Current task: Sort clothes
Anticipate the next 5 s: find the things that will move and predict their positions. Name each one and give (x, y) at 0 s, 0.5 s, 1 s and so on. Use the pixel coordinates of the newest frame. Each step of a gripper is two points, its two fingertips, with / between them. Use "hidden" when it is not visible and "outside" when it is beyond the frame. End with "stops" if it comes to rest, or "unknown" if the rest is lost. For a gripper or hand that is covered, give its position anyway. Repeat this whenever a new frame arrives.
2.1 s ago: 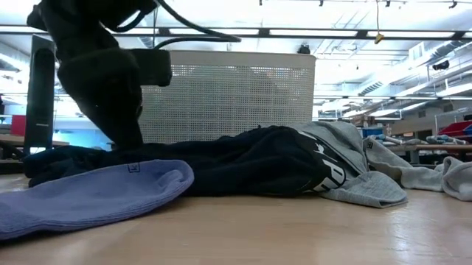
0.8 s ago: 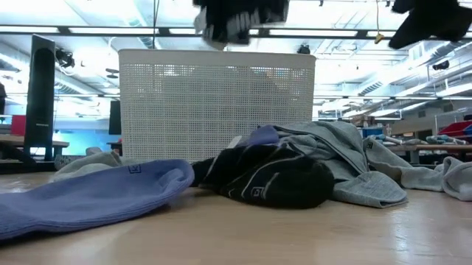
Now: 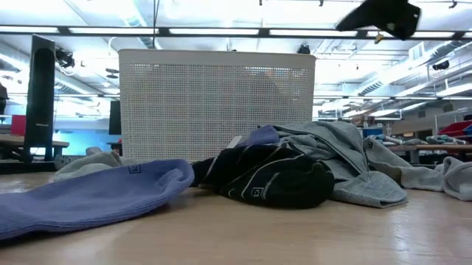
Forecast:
black striped sock: (264, 176) (264, 176) (259, 149) (255, 121) (251, 99) hidden (236, 4) hidden hidden hidden hidden
purple sock: (88, 199) (88, 199) (85, 198) (82, 198) (80, 198) (80, 198) (80, 198) (78, 198) (75, 197) (81, 191) (124, 77)
left gripper: outside outside outside outside (121, 60)/(119, 34) (128, 101)/(129, 88) (136, 140)/(140, 134) (132, 162)/(146, 156) (125, 181)/(149, 174) (112, 185)/(124, 180) (133, 57)/(144, 50)
right gripper: (336, 29)/(347, 0) (298, 52)/(300, 18) (297, 47)/(297, 22) (296, 41)/(293, 27) (295, 37)/(291, 31) outside outside outside outside outside (389, 16)/(395, 0)

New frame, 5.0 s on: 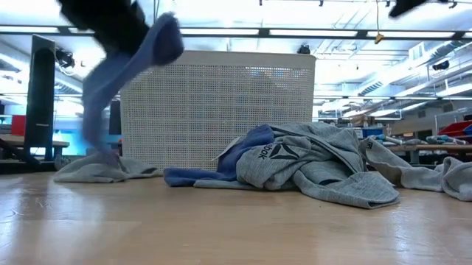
purple sock: (124, 77) (183, 20) (211, 6) hidden hidden hidden hidden hidden hidden hidden hidden
gray sock with logo: (426, 173) (426, 173) (426, 173) (424, 173) (425, 165) (415, 130) (372, 71) (363, 49) (352, 32) (289, 7) (268, 15)
light gray sock: (103, 169) (103, 169) (103, 169) (103, 169) (103, 169) (101, 169) (95, 169) (93, 169) (93, 169) (92, 170) (89, 170)
left gripper: (133, 57)/(144, 50) (168, 15)/(177, 10) outside (198, 14)/(202, 9) (168, 10)/(170, 2) (137, 21)/(139, 5) (134, 20)/(133, 2) (113, 40)/(114, 24) (93, 97)/(95, 84) (88, 150)/(93, 140) (82, 171)/(90, 165)
right gripper: (389, 16)/(395, 0) (402, 104)/(400, 91) (443, 156)/(439, 147) (471, 173)/(471, 167) (471, 148)/(471, 144) (471, 110)/(470, 107) outside outside outside outside outside

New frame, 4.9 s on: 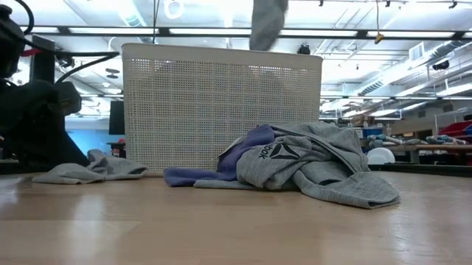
light gray sock: (90, 170) (86, 172) (85, 120) (142, 37) (188, 12) (193, 31) hidden hidden hidden hidden hidden
purple sock: (227, 160) (227, 160) (227, 160) (227, 160) (227, 160) (227, 160) (227, 160) (225, 164) (221, 144) (208, 30) (234, 30)
left gripper: (83, 171)/(91, 165) (80, 171)/(86, 166) (78, 95)/(86, 91) (103, 11)/(111, 7) outside outside outside outside (118, 3)/(115, 1) (119, 17)/(119, 5) (119, 20)/(120, 6)
right gripper: outside outside outside outside (356, 12)/(361, 0) (329, 21)/(332, 6) (281, 55)/(273, 40) (268, 108)/(261, 100) (257, 149)/(251, 147) outside outside

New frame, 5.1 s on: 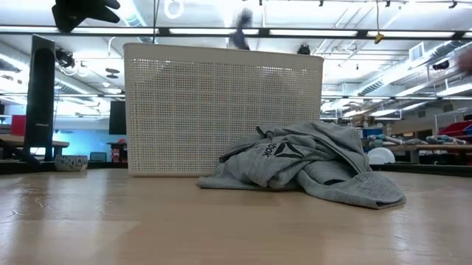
gray Reebok shirt: (308, 164) (308, 164) (308, 164) (305, 164) (276, 166) (255, 136) (245, 63) (236, 29) (233, 39) (231, 48) hidden
right gripper: outside outside outside (335, 86)/(315, 76) (295, 132)/(282, 126) (271, 160)/(263, 156) outside outside outside (237, 40)/(212, 38) (227, 64)/(208, 61)

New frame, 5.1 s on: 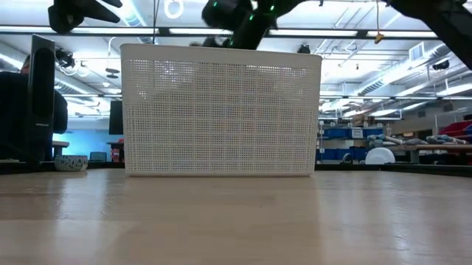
white perforated laundry basket: (220, 112) (220, 112) (224, 114) (228, 117) stops
left gripper: (121, 21)/(122, 5) (117, 26)/(120, 13) (126, 57)/(132, 46) (135, 87)/(143, 78) (148, 63)/(150, 47) (145, 19)/(142, 11) (125, 0)/(122, 0) (116, 9)/(113, 6) (116, 24)/(110, 17) (115, 38)/(107, 28) (115, 54)/(105, 43)
right gripper: (225, 70)/(206, 66) (230, 42)/(215, 26) outside outside outside outside (336, 0)/(341, 0) (335, 8)/(339, 1) (333, 22)/(337, 4) (331, 36)/(335, 6) (330, 38)/(334, 3)

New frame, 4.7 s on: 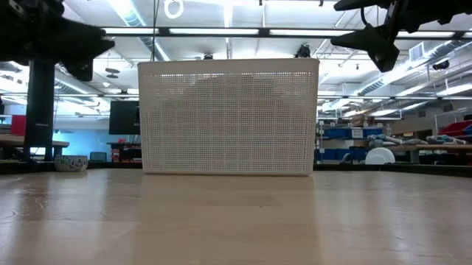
left gripper: (115, 44)/(106, 32) (114, 60)/(104, 49) (117, 60)/(108, 49) (121, 68)/(116, 57) (120, 65)/(113, 55) (120, 62)/(111, 52) stops
right gripper: (330, 41)/(334, 7) (329, 35)/(333, 0) (328, 35)/(333, 0) (326, 34)/(330, 0) (326, 48)/(330, 18) (338, 64)/(345, 37) (357, 78)/(369, 54) (372, 90)/(388, 69) (374, 93)/(390, 73) (376, 96)/(392, 77) (378, 98)/(393, 81)

